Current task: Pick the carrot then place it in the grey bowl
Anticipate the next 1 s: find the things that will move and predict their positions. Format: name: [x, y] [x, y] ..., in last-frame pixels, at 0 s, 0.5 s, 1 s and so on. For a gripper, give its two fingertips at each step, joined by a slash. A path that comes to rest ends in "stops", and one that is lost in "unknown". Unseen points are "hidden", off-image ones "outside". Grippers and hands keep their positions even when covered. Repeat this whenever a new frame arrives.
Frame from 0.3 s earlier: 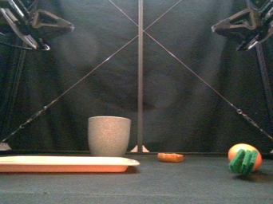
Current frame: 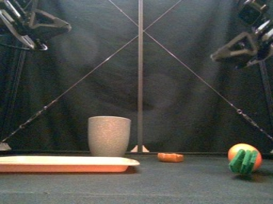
right gripper: [212, 58]/[213, 57] [237, 80]/[242, 81] [226, 126]/[256, 116]

